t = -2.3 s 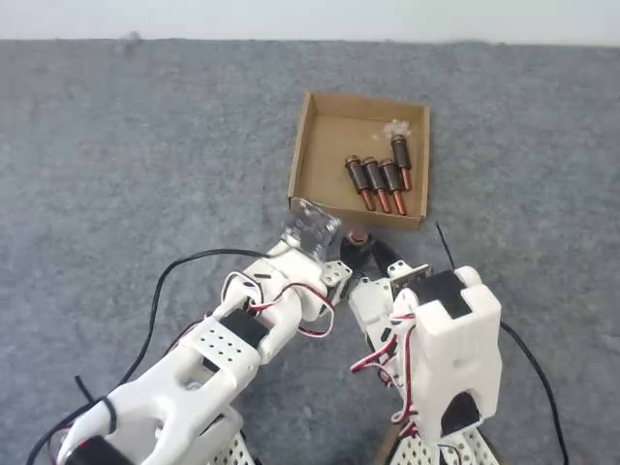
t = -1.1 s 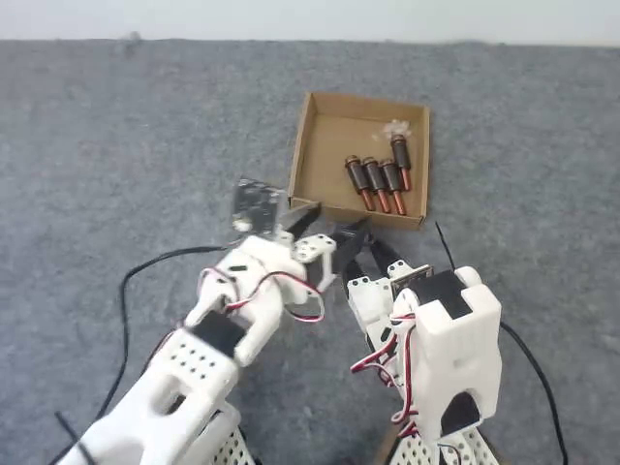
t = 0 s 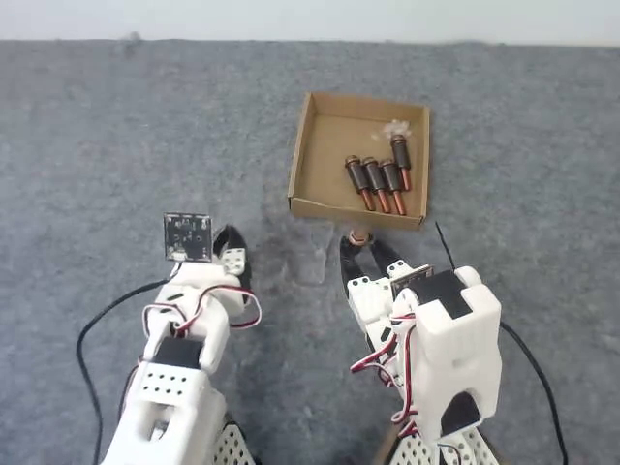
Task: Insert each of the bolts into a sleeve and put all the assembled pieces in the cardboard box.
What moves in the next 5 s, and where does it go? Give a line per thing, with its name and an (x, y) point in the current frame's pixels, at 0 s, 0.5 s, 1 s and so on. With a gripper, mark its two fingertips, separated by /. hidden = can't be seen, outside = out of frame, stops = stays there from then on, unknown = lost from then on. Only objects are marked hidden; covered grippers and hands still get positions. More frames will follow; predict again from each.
copper bolt with dark sleeve: (357, 241) (357, 241) (357, 241) (369, 232) (369, 239) (403, 239) (405, 220) hidden (410, 183) (403, 181) hidden
copper bolt with dark sleeve: (359, 181) (359, 181) (359, 181) (359, 181) (359, 181) (359, 181) (359, 181) (359, 181) (356, 181) (343, 183) (343, 183)
copper bolt with dark sleeve: (377, 183) (377, 183) (377, 183) (377, 183) (377, 183) (377, 183) (377, 183) (377, 183) (373, 184) (361, 185) (360, 185)
copper bolt with dark sleeve: (393, 185) (393, 185) (393, 185) (393, 185) (393, 185) (393, 185) (393, 185) (393, 185) (390, 186) (379, 187) (378, 187)
copper bolt with dark sleeve: (402, 160) (402, 160) (402, 160) (402, 160) (402, 160) (402, 160) (402, 160) hidden (397, 162) (385, 163) (385, 163)
left gripper: (226, 226)/(231, 226) (205, 224)/(210, 224) (203, 245)/(208, 245) (205, 277)/(210, 276) (206, 283)/(211, 282) stops
right gripper: (345, 239)/(373, 241) (345, 239)/(373, 241) (345, 239)/(373, 241) (356, 230)/(384, 232) (356, 238)/(386, 239) (390, 239)/(418, 239) (394, 206)/(419, 205) (394, 171)/(418, 169) (398, 175)/(420, 174) (391, 172)/(417, 172) (401, 201)/(426, 201)

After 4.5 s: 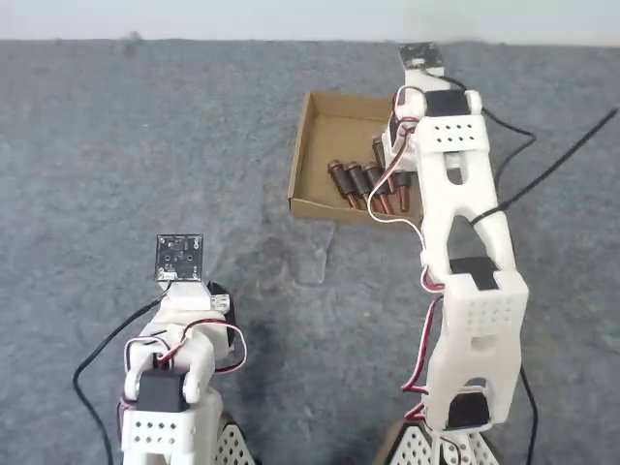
right gripper: (391, 172)/(417, 172) (401, 201)/(426, 201) (413, 271)/(439, 269) (429, 306)/(449, 304) (432, 306)/(446, 305) (428, 308)/(437, 307) (425, 319)/(433, 318) stops

